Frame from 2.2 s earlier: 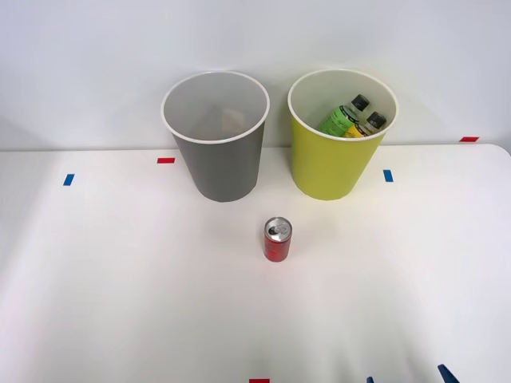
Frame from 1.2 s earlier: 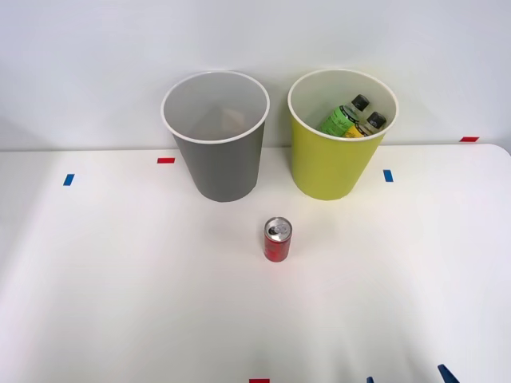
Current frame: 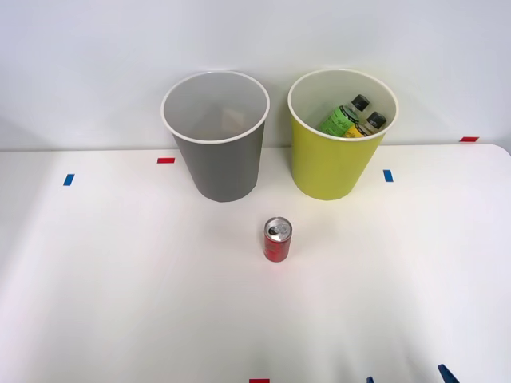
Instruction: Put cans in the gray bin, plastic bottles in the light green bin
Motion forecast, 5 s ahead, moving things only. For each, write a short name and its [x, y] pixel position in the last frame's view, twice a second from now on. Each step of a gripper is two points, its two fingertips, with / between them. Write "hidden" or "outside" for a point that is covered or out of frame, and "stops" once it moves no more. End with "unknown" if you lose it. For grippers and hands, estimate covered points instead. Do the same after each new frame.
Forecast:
red soda can: [277, 239] [277, 239] [277, 239] [277, 239] [277, 239] [277, 239] [277, 239] [277, 239] [279, 240] [285, 229] [292, 217]
robot's right gripper: [374, 381]/[439, 370] [355, 372]/[417, 357] [326, 324]/[381, 304] [288, 280]/[335, 259] [270, 258]/[314, 235] [260, 249]/[303, 225] [254, 244]/[296, 221] [258, 236]/[285, 221] [272, 227]/[273, 226] [273, 224]/[274, 224] [279, 201]/[280, 201]

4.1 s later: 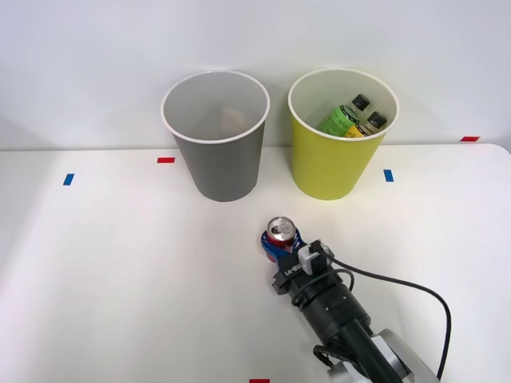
red soda can: [279, 240] [286, 228] [293, 215] [306, 172] [287, 95] [248, 64] hidden hidden hidden hidden hidden
robot's right gripper: [272, 227]/[273, 226] [273, 222]/[274, 221] [281, 199]/[282, 199] [294, 156]/[295, 156] [279, 72]/[280, 72] [235, 42]/[237, 42] [196, 24]/[197, 24] [179, 27]/[203, 24] [176, 65]/[230, 51] [227, 113]/[279, 91] [294, 193]/[347, 165]

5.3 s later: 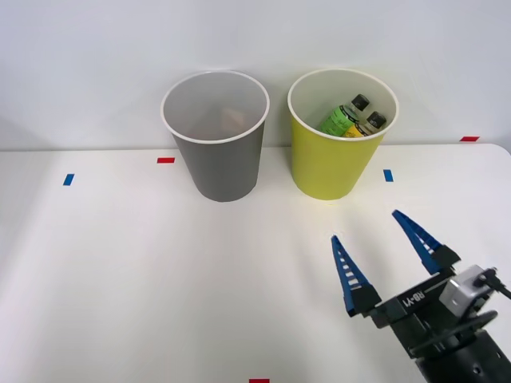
robot's right gripper: [337, 238]/[393, 215] [381, 273]/[441, 263] [396, 285]/[457, 283] [371, 305]/[433, 298] [363, 352]/[429, 338] [354, 369]/[419, 355] [359, 373]/[425, 359] stops

